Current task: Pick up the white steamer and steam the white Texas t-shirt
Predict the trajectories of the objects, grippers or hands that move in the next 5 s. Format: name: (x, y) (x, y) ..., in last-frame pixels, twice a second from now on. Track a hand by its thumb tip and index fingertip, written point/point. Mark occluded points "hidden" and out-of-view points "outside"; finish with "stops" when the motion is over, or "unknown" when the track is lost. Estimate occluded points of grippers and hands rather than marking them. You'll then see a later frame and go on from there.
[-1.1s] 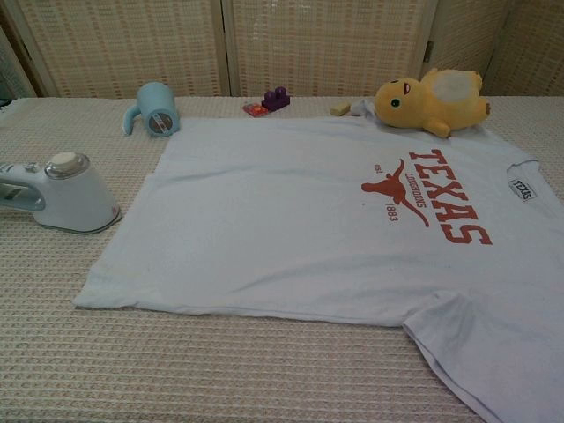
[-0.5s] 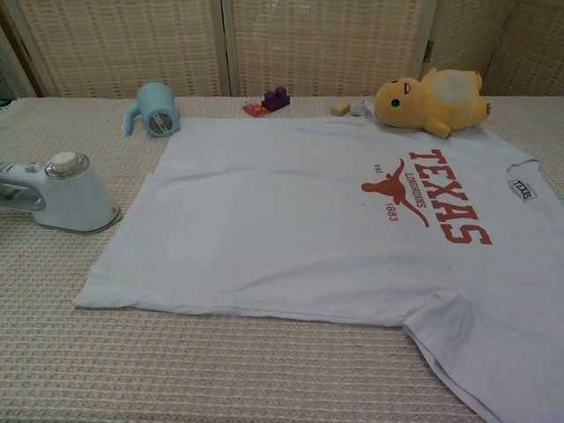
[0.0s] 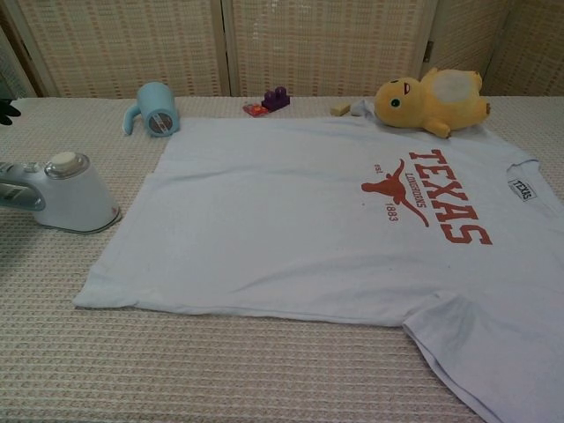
white handheld steamer: (62, 192) (62, 192) (62, 192) (62, 192) (65, 186) (72, 160) (172, 172) (237, 203) (208, 200) (166, 194) (213, 169)
left robot hand: (0, 164)/(20, 114) (9, 199)/(39, 139) (19, 199)/(44, 158) (28, 195)/(46, 165) (37, 195)/(49, 161) (42, 167)/(58, 130) (145, 174)/(169, 137) (218, 197)/(239, 169) (187, 202)/(205, 171) (144, 192)/(163, 163) (190, 169)/(208, 138)
right robot hand: outside outside outside outside outside outside outside (562, 247)/(552, 218) (562, 265)/(515, 251) (562, 282)/(509, 272) (562, 289)/(510, 279)

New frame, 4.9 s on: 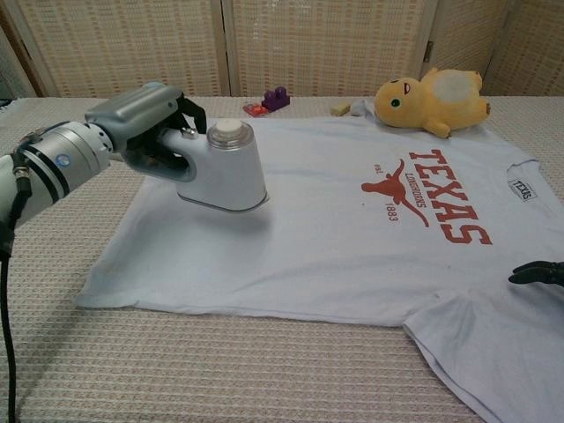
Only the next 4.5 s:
white handheld steamer: (208, 165) (234, 186) (195, 197) (177, 224) (214, 173) (212, 197) (202, 233) (171, 224) (97, 176) (63, 174)
left robot hand: (184, 165)/(203, 133) (215, 184)/(229, 156) (175, 204)/(187, 172) (154, 225)/(174, 192) (194, 174)/(209, 143) (191, 198)/(206, 167) (178, 234)/(196, 201) (144, 227)/(163, 190) (74, 183)/(82, 150) (41, 186)/(45, 153)
right robot hand: (562, 289)/(509, 279) (562, 287)/(510, 278) (562, 283)/(510, 272) (562, 281)/(511, 270) (562, 279)/(517, 269) (562, 281)/(513, 270) (562, 282)/(512, 272) (562, 277)/(516, 265) outside outside

